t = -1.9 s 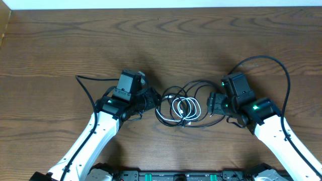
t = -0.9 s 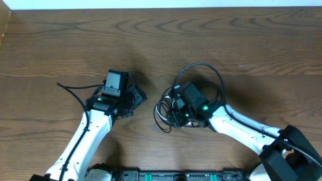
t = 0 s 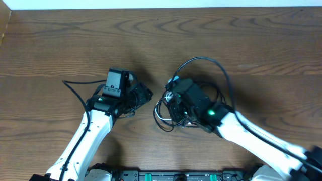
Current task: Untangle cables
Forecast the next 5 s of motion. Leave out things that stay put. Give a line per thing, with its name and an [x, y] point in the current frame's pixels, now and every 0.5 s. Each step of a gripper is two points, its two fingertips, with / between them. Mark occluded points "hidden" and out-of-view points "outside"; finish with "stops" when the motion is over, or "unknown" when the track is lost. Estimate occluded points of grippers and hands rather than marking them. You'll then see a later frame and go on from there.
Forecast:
white cable: [175, 105] [178, 104] [185, 104] [190, 104] [186, 106] [183, 108] [179, 109] [180, 107] [184, 103] [182, 103] [180, 104]
robot's left gripper: [142, 98]/[153, 92] [156, 100]/[167, 95] [166, 107]/[167, 107] [166, 108]/[167, 107] [165, 107]/[166, 107] [164, 110]/[165, 110] [159, 112]/[167, 109] [174, 97]/[175, 96] [172, 87]/[180, 87] [157, 87]/[166, 86] [144, 90]/[152, 86]
robot's right gripper: [169, 103]/[169, 103] [179, 104]/[179, 104] [181, 102]/[181, 102] [212, 100]/[212, 100] [242, 102]/[242, 102] [244, 108]/[244, 108] [256, 100]/[256, 100] [236, 100]/[245, 100] [214, 106]/[229, 106] [186, 111]/[207, 100] [181, 123]/[194, 108]

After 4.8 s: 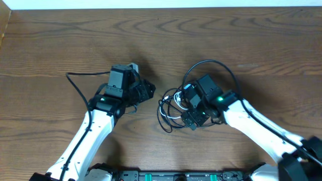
white cable: [181, 104] [179, 104] [183, 96] [192, 94] [194, 95] [191, 100] [188, 105] stops
long black cable: [177, 110] [176, 110] [177, 109] [185, 108] [188, 108] [186, 110] [184, 112] stops
robot's left gripper: [146, 90]/[154, 87] [144, 90]/[152, 86] [143, 93]/[153, 88] [139, 93]/[153, 87] [137, 94]/[154, 87] [137, 96]/[154, 88] [137, 97]/[154, 89] stops
robot's right gripper: [184, 121]/[199, 106] [183, 120]/[193, 106] [190, 106]/[190, 106] [196, 99]/[196, 99] [199, 101]/[199, 101] [196, 104]/[196, 104] [185, 111]/[204, 104] [198, 102]/[212, 104] [196, 104]/[209, 107] [197, 101]/[208, 105] [201, 106]/[206, 108]

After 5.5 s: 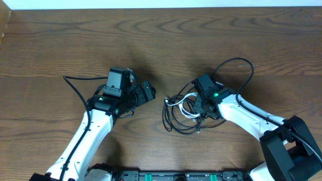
white cable: [187, 105] [195, 96] [204, 88] [215, 86] [220, 85] [228, 81] [238, 81] [233, 100] [234, 124] [238, 118] [240, 93]
long black cable: [183, 113] [183, 111] [183, 110] [185, 111] [185, 112] [187, 111] [191, 109] stops
robot's right gripper: [203, 107]/[203, 107] [205, 93]/[205, 93] [214, 88]/[214, 88] [230, 84]/[230, 84] [231, 81]/[231, 81] [243, 77]/[243, 77] [270, 72]/[270, 72] [243, 110]/[243, 110] [245, 121]/[245, 121] [251, 105]/[251, 105] [261, 72]/[261, 72]

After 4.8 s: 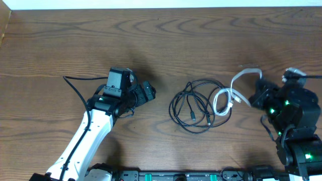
white cable: [233, 94] [250, 92] [267, 90] [290, 98] hidden hidden hidden hidden hidden hidden hidden
robot's right gripper: [259, 79]/[259, 79] [264, 72]/[264, 72] [292, 74]/[292, 74] outside outside outside outside outside outside [270, 70]/[285, 87] [226, 93]/[244, 105]

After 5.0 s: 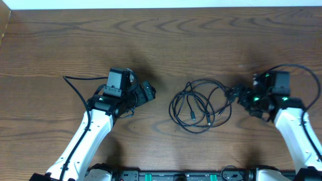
long black cable: [192, 108] [192, 108] [188, 108] [178, 107] [177, 107] [175, 105] [165, 95] [155, 88] [149, 87] [150, 85] [154, 72]
short black cable: [208, 103] [208, 103] [203, 102] [193, 102] [192, 102] [191, 102] [190, 102] stops
robot's left gripper: [135, 99]/[155, 90] [136, 95]/[155, 86] [136, 95]/[155, 86] [141, 95]/[160, 87] [156, 101]/[175, 99] [164, 98]/[165, 98] [158, 72]/[159, 72] [128, 51]/[129, 51] [128, 49]/[129, 49] [128, 49]/[129, 49] [131, 59]/[132, 59]
robot's right gripper: [226, 93]/[244, 105] [229, 104]/[242, 115] [212, 100]/[220, 104] [214, 102]/[215, 102] [219, 99]/[243, 105] [222, 102]/[246, 109] [222, 103]/[246, 110] [203, 102]/[222, 107] [184, 106]/[194, 99] [167, 94]/[172, 93] [185, 59]/[185, 59]

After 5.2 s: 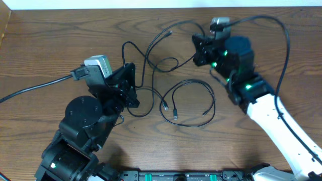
long black cable: [156, 67] [165, 74] [174, 95] [169, 107] [164, 111] [164, 113] [165, 108] [174, 93] [180, 85] stops
robot's left gripper: [131, 64]/[132, 64] [144, 63]/[146, 63] [152, 79]/[154, 79] [129, 90]/[155, 87] [111, 87]/[136, 78] stops
robot's right gripper: [195, 37]/[195, 37] [199, 41]/[199, 41] [191, 79]/[191, 79] [178, 99]/[179, 99] [165, 123]/[180, 109] [171, 118]/[176, 113] [176, 112]/[176, 112] [188, 72]/[188, 72] [203, 69]/[203, 69] stops

